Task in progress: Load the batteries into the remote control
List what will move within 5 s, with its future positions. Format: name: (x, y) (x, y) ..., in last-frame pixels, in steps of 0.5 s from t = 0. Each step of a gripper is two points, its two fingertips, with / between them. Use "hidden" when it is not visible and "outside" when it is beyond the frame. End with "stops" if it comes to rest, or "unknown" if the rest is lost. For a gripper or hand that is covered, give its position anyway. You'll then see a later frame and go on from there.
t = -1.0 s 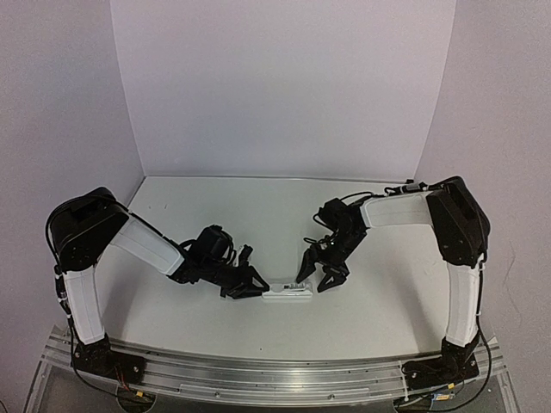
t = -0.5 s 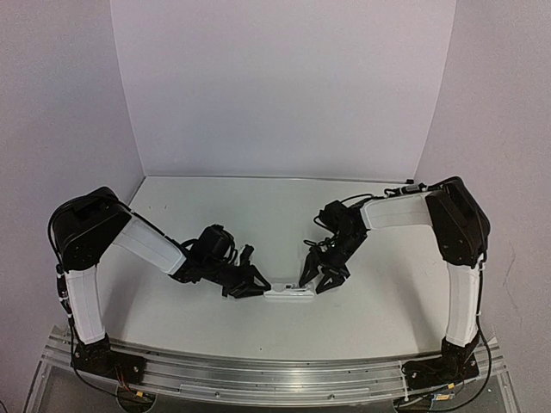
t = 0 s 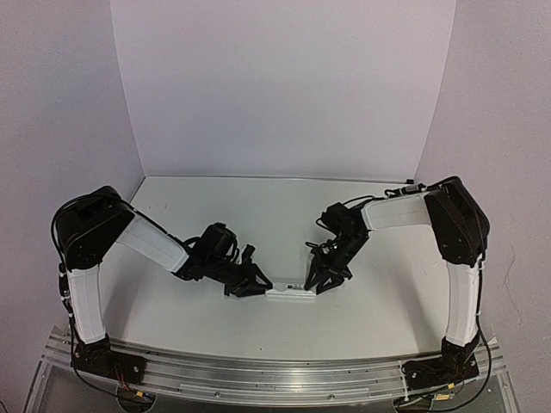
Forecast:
white remote control: (291, 292) (291, 290) (292, 288) (290, 287) (277, 245) (263, 205) (255, 196) (252, 206) (253, 204) (242, 236) (228, 284)
robot's left gripper: (264, 292)/(271, 287) (264, 289)/(273, 283) (230, 261)/(259, 250) (199, 272)/(228, 260) (200, 244)/(225, 235) (238, 195)/(252, 192) (245, 189)/(254, 186) (248, 194)/(257, 189) (250, 189)/(254, 183) (221, 266)/(237, 263) (204, 270)/(239, 268)
robot's right gripper: (307, 288)/(316, 292) (304, 282)/(320, 287) (306, 282)/(312, 261) (304, 299)/(305, 276) (288, 281)/(294, 275) (263, 211)/(267, 216) (257, 210)/(260, 215) (257, 221)/(260, 225) (256, 221)/(260, 223) (325, 231)/(358, 232) (367, 238)/(400, 245)

